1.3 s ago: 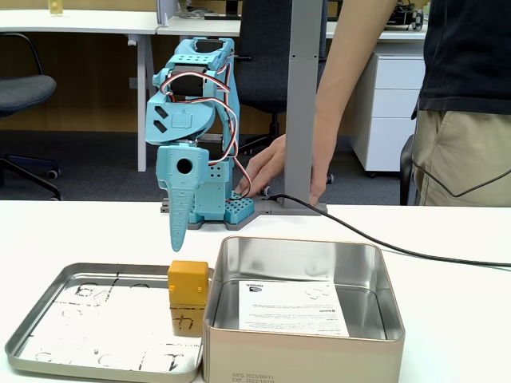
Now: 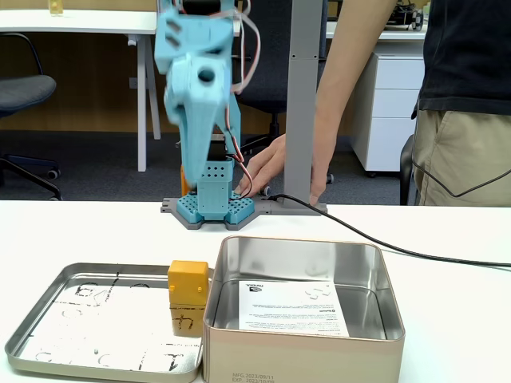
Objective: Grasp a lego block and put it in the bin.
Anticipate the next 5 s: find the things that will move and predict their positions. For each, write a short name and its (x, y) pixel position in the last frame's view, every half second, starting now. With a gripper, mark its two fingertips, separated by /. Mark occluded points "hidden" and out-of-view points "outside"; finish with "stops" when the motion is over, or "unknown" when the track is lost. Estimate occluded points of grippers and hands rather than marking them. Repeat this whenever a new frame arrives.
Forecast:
yellow lego block: (188, 282) (188, 282) (188, 282) (188, 282) (188, 282) (188, 282) (188, 283) (188, 283) (188, 285) (182, 267) (202, 211)
gripper: (192, 192)/(192, 192) (193, 161)/(193, 161) (197, 200)/(197, 200) (197, 231)/(201, 225) (193, 261)/(196, 252) (189, 300)/(192, 286) (180, 319)/(184, 302) (182, 320)/(184, 303) (186, 325)/(187, 314) (188, 310)/(189, 305) (163, 222)/(166, 223)

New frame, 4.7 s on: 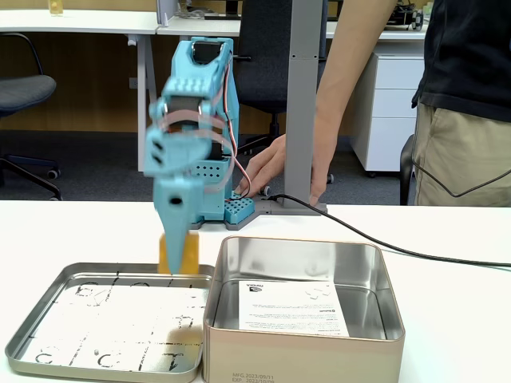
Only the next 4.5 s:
yellow lego block: (179, 254) (217, 182) (238, 219) (260, 255) (281, 292) stops
gripper: (177, 285)/(179, 282) (211, 202)/(211, 205) (316, 280)/(311, 278) (292, 311)/(287, 307) (295, 313)/(283, 302) (292, 255)/(287, 259) (202, 304)/(202, 304) (197, 318)/(197, 318) (162, 281)/(162, 281) (171, 242)/(171, 243)

